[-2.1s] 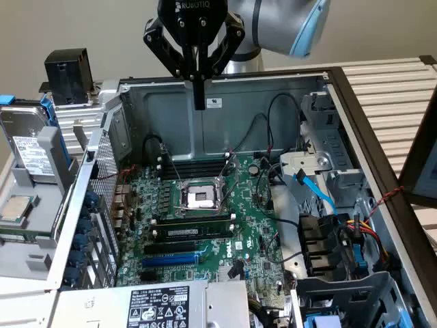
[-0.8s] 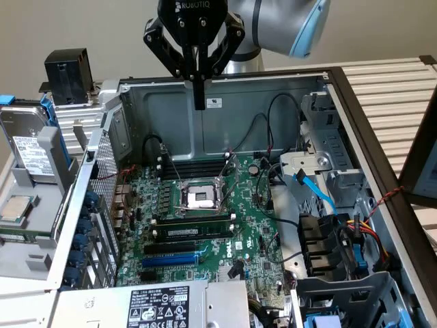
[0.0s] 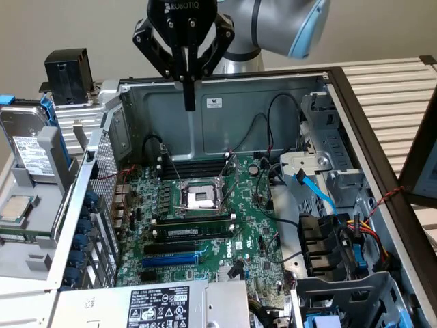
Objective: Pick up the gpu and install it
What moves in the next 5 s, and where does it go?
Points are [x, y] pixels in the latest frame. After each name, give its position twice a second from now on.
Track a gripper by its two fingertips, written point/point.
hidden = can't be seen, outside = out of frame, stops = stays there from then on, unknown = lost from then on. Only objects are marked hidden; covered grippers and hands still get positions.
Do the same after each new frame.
black robot gripper: [188, 111]/[193, 111] [172, 112]/[177, 112] [156, 113]/[161, 113] [140, 115]/[145, 115] [123, 117]/[129, 116] [110, 119]/[116, 118] [96, 121]/[103, 120] [83, 123]/[89, 122] [69, 126]/[75, 125] [55, 129]/[60, 128] [47, 131]/[53, 130]

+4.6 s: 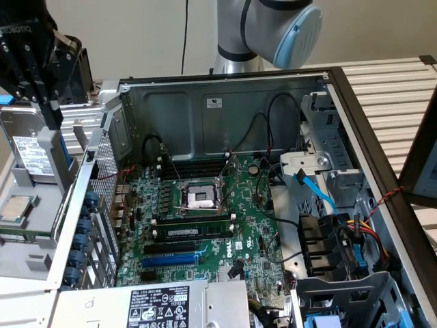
black robot gripper: [52, 129]/[57, 128] [46, 131]/[52, 130] [41, 132]/[47, 132] [37, 133]/[43, 133] [33, 136]/[39, 136] [28, 139]/[39, 138] [23, 142]/[42, 141] [25, 146]/[43, 146] [25, 150]/[43, 150] [22, 153]/[40, 154] [22, 156]/[38, 157]

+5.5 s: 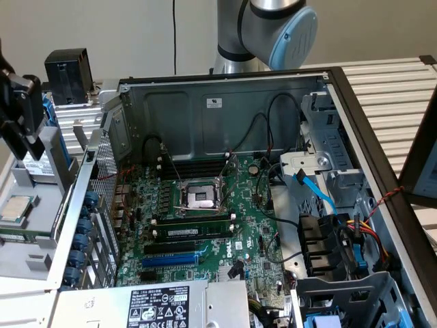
black robot gripper: [21, 159]/[38, 160] [23, 162]/[39, 163] [24, 165]/[40, 165] [24, 165]/[40, 165] [25, 166]/[41, 166] [26, 168]/[42, 168] [28, 169]/[47, 169] [31, 172]/[51, 172] [34, 176]/[53, 176] [36, 182]/[55, 182] [39, 186]/[58, 185]

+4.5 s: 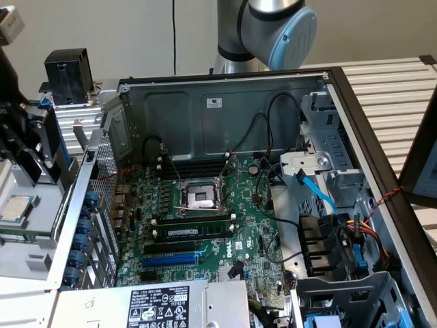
black robot gripper: [36, 182]/[55, 182] [39, 186]/[58, 185] [41, 190]/[60, 189] [45, 195]/[64, 193] [49, 198]/[67, 196] [52, 199]/[69, 196] [54, 201]/[70, 198] [57, 203]/[71, 199] [59, 205]/[71, 200] stops

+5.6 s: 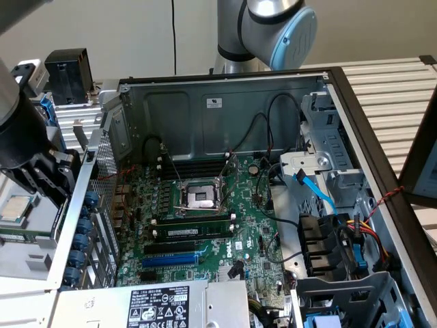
black robot gripper: [59, 208]/[70, 202] [60, 208]/[70, 203] [60, 207]/[69, 203] [61, 206]/[68, 202] [61, 204]/[68, 201] [61, 203]/[67, 201] [60, 203]/[67, 200] [59, 202]/[66, 200] [58, 201]/[65, 199] [56, 200]/[63, 198] [54, 199]/[61, 197]

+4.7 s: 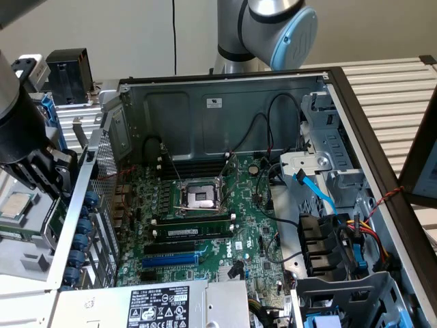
black robot gripper: [55, 200]/[63, 197] [53, 199]/[60, 197] [51, 200]/[59, 198] [49, 201]/[60, 200] [49, 204]/[63, 203] [50, 209]/[64, 207] [50, 211]/[65, 209] stops

